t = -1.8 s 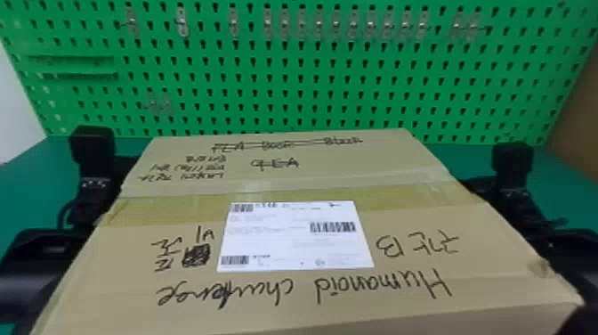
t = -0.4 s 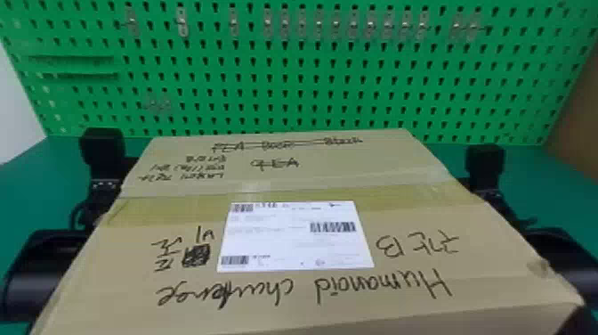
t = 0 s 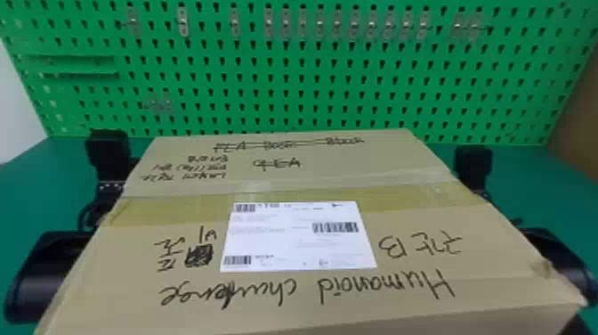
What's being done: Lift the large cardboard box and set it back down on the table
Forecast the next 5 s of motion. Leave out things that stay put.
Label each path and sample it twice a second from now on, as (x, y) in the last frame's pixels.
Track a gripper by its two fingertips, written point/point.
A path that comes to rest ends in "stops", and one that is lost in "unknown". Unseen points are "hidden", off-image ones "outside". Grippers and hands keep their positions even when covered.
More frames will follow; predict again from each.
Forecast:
left gripper: (125, 168)/(174, 165) (132, 167)/(180, 164) (132, 167)/(180, 164) (132, 168)/(180, 165) (132, 168)/(180, 165) (132, 169)/(181, 165) (133, 163)/(182, 159) (132, 153)/(181, 149) (131, 150)/(180, 146) (132, 148)/(180, 145) (133, 143)/(181, 139)
right gripper: (458, 187)/(408, 183) (453, 185)/(404, 182) (445, 185)/(395, 182) (443, 186)/(393, 182) (442, 186)/(392, 182) (442, 186)/(392, 182) (442, 180)/(392, 176) (441, 173)/(391, 169) (440, 171)/(390, 167) (439, 167)/(390, 164) (440, 157)/(390, 153)

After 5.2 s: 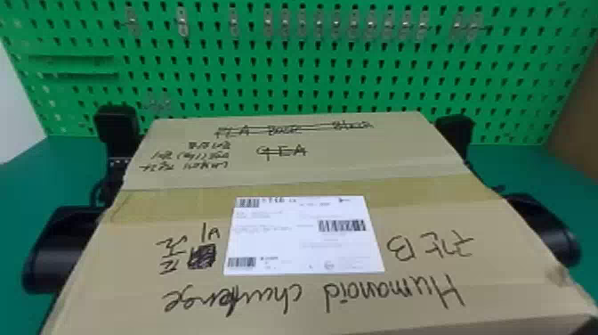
large cardboard box: (307, 231) (306, 232) (307, 231) (308, 230) (308, 228) (308, 227) (308, 224) (307, 219) (307, 214) (306, 210) (306, 207)
left gripper: (134, 140)/(182, 137) (134, 138)/(182, 135) (134, 135)/(183, 131) (134, 131)/(183, 127) (134, 121)/(183, 117) (134, 117)/(182, 112) (133, 110)/(181, 106) (131, 100)/(179, 95) (127, 90)/(177, 85) (125, 82)/(175, 76) (122, 75)/(173, 69)
right gripper: (440, 153)/(391, 149) (437, 153)/(388, 150) (438, 148)/(388, 145) (438, 143)/(389, 140) (439, 135)/(389, 132) (439, 132)/(390, 128) (439, 125)/(390, 122) (440, 115)/(391, 111) (442, 106)/(392, 102) (444, 98)/(394, 94) (446, 92)/(395, 88)

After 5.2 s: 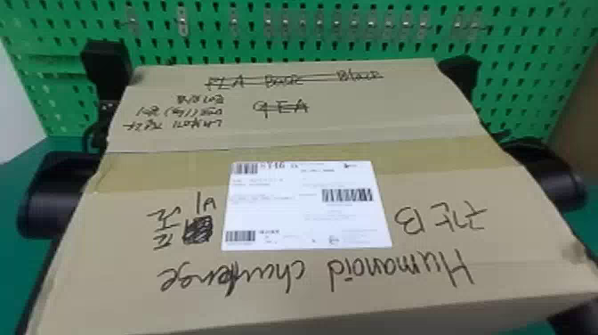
large cardboard box: (306, 206) (306, 205) (306, 210) (309, 218) (309, 225) (322, 233) (336, 239) stops
left gripper: (121, 72)/(172, 66) (121, 70)/(172, 65) (123, 80)/(174, 74) (129, 96)/(178, 90) (132, 110)/(182, 104) (129, 116)/(178, 109) (125, 118)/(174, 110) (119, 116)/(168, 108) stops
right gripper: (447, 89)/(396, 85) (447, 87)/(396, 83) (443, 95)/(392, 92) (440, 112)/(390, 108) (435, 124)/(386, 120) (449, 130)/(402, 132) (466, 133)/(421, 142) (474, 136)/(428, 143) (480, 137)/(434, 142) (484, 134)/(436, 138) (488, 132)/(439, 135)

